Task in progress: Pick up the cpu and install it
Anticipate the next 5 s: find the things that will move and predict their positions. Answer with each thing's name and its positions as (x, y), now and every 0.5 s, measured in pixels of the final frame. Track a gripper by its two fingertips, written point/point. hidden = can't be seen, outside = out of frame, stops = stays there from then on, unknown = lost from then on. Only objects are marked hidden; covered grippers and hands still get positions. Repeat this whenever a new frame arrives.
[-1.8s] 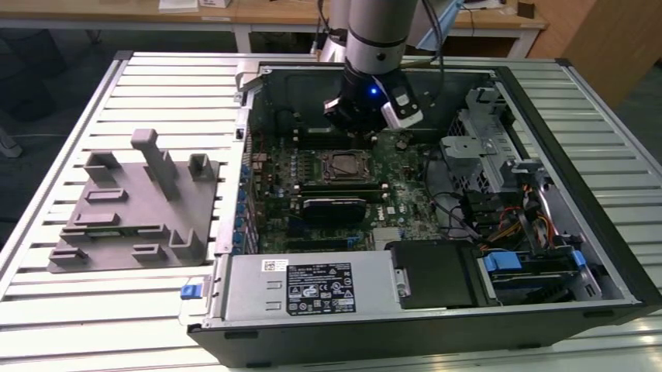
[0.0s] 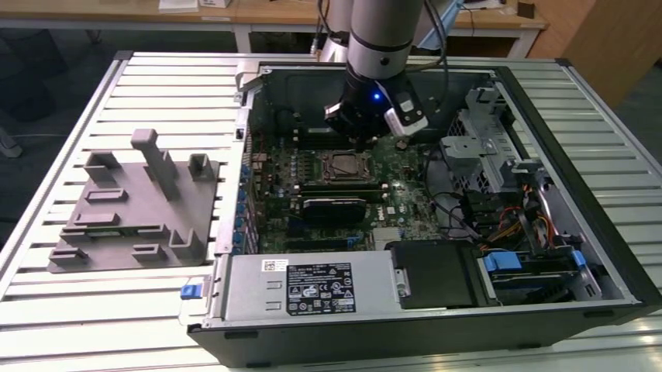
gripper: (358, 153)/(357, 153) (358, 149)/(358, 149) (359, 151)/(358, 151) (359, 154)/(358, 154) (359, 156)/(359, 156) (360, 160)/(359, 160) (360, 162)/(359, 162) (360, 165)/(359, 165) (359, 168)/(358, 168) (356, 171)/(356, 171) (350, 173)/(349, 173)

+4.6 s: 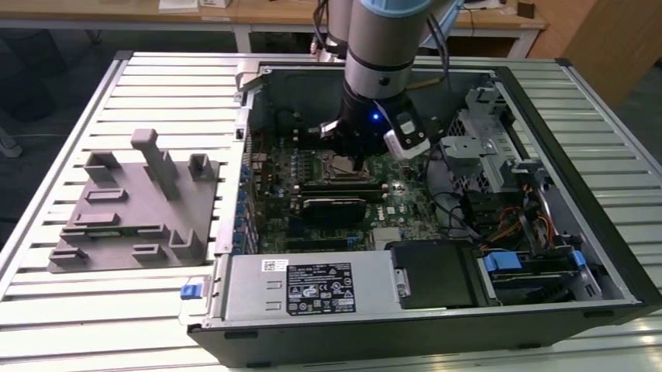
gripper: (355, 171)/(355, 171) (349, 173)/(348, 173) (345, 174)/(345, 174) (344, 174)/(343, 174) (343, 175)/(342, 175) (339, 176)/(338, 176) (336, 178)/(335, 178) stops

